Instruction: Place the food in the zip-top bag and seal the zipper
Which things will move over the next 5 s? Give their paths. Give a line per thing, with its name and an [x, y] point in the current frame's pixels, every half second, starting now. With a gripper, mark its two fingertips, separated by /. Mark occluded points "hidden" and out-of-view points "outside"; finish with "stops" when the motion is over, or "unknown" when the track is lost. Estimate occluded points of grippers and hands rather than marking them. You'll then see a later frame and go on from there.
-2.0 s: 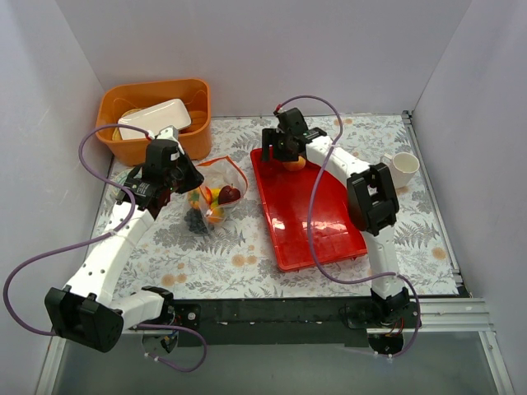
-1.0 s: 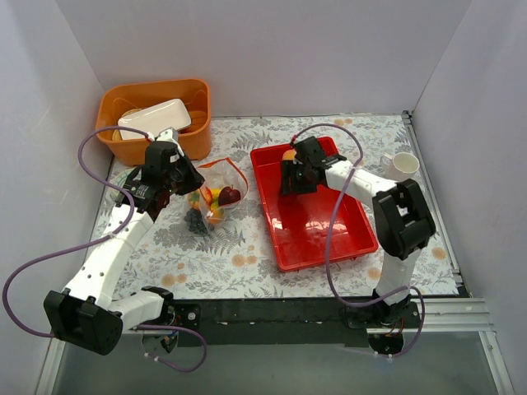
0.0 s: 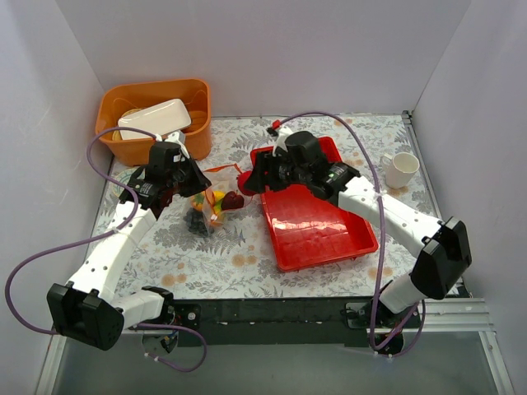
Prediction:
round red fruit: [249, 183] [227, 186] [215, 196] [212, 199] stops
orange peach: hidden [293, 160] [293, 160] [293, 160] [293, 160] [293, 160] hidden [291, 161] [290, 163] [293, 173] [291, 194]
robot's right gripper: [245, 185]/[259, 181] [221, 191]/[235, 187] [213, 192]/[233, 184] [262, 155]/[287, 152] [285, 154]/[308, 153] [281, 158]/[303, 154] [285, 178]/[304, 174] [280, 160]/[302, 156] [279, 163]/[300, 158] [283, 174]/[303, 170] [280, 194]/[301, 188]

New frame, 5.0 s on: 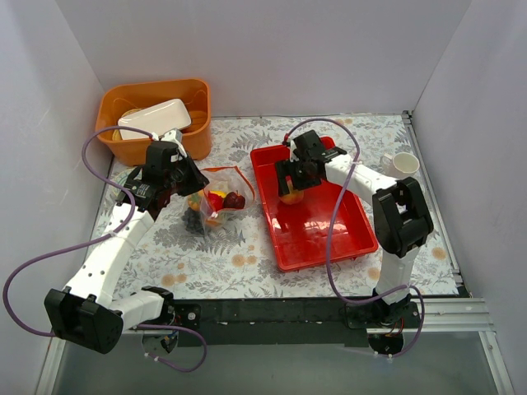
orange peach: [291, 193] [290, 201] [289, 200] [288, 199] [280, 195] [260, 188] [238, 193] [221, 185] [215, 184] stops
robot's right gripper: [280, 194]/[301, 188] [280, 195]/[302, 189] [280, 201]/[302, 195] [283, 200]/[300, 196] [283, 197]/[301, 192] [265, 187]/[283, 182] [232, 198]/[249, 192] [220, 187]/[238, 181] [211, 192]/[234, 184] [238, 169]/[265, 162] [293, 166]/[318, 164]

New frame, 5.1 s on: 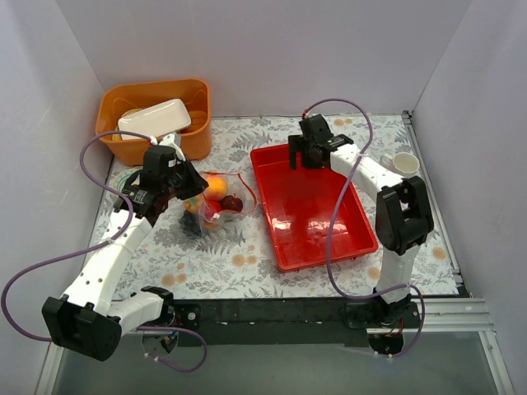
round red fruit: hidden [315, 159] [315, 159] [313, 160] [301, 180] [294, 196] [293, 201] [293, 202] [293, 202] [293, 197] [281, 191]
robot's right gripper: [295, 165]/[320, 164] [303, 155]/[327, 156] [305, 159]/[329, 160] [306, 160]/[326, 160] [292, 182]/[311, 178] [285, 196]/[303, 191] [282, 196]/[303, 191] [283, 194]/[303, 190] [287, 199]/[305, 196] [287, 199]/[304, 195] [279, 188]/[297, 184]

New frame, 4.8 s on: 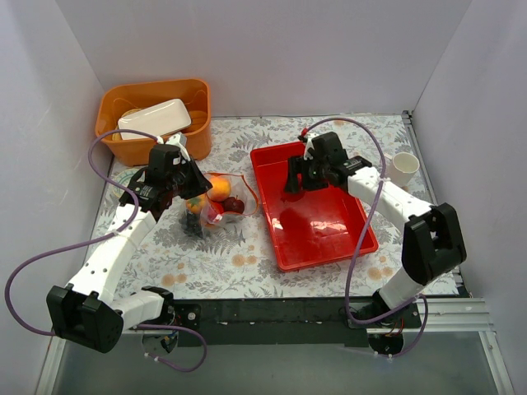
round red fruit: [293, 191] [255, 192] [232, 195] [224, 199] stops
robot's right gripper: [285, 189]/[303, 186] [251, 193]/[268, 186] [228, 196]/[245, 189] [209, 203]/[229, 191] [235, 185]/[259, 173] [247, 209]/[263, 203] [247, 209]/[251, 208] [230, 181]/[230, 181] [227, 170]/[234, 168] [253, 209]/[266, 205] [251, 214]/[254, 213]

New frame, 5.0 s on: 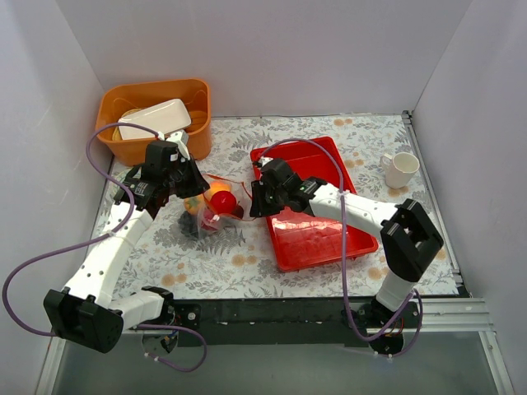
clear zip-top bag with orange zipper: [216, 205] [232, 183] [220, 175] [215, 191] [226, 201] [233, 201] [237, 201] stops
round red fruit: [210, 217] [240, 200] [226, 198] [216, 213] [225, 218] [233, 219] [237, 219] stops
orange peach: [219, 192] [224, 171] [215, 163] [219, 175] [232, 183] [236, 184] [239, 184] [241, 183] stops
round red fruit: [222, 203] [226, 189] [212, 183] [211, 193] [223, 201] [236, 203] [244, 204] stops
dark red apple: [233, 211] hidden [212, 186] hidden [240, 201] [245, 202] [249, 200] stops
robot's left gripper: [208, 185]/[209, 185] [214, 184]/[215, 184] [196, 167]/[198, 167] [202, 183]/[204, 183] [224, 189]/[231, 188] [206, 183]/[224, 175] [216, 231]/[225, 216] [224, 239]/[229, 223] [239, 247]/[246, 232] [238, 234]/[244, 222] [240, 238]/[246, 226]
robot's right gripper: [251, 214]/[255, 213] [236, 185]/[236, 185] [225, 166]/[225, 166] [223, 185]/[223, 185] [243, 188]/[243, 188] [262, 195]/[262, 195] [266, 195]/[266, 195] stops

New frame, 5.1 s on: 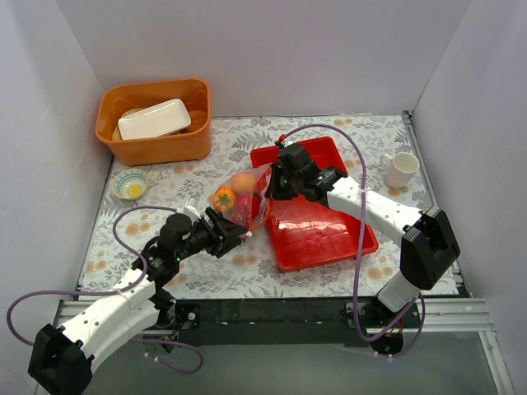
robot's left gripper: [241, 240]/[247, 228] [244, 232]/[247, 226] [245, 228]/[245, 227] [246, 222]/[247, 221] [249, 220]/[250, 219] [249, 220]/[250, 219] [249, 220]/[250, 218] [249, 220]/[250, 219] [249, 220]/[250, 219] [246, 225]/[248, 221] [247, 226]/[251, 218]
robot's right gripper: [267, 194]/[267, 194] [266, 197]/[266, 197] [265, 197]/[265, 197] [269, 193]/[287, 193] [257, 226]/[266, 229] [250, 223]/[257, 226] [249, 224]/[253, 226] [248, 224]/[252, 226] stops

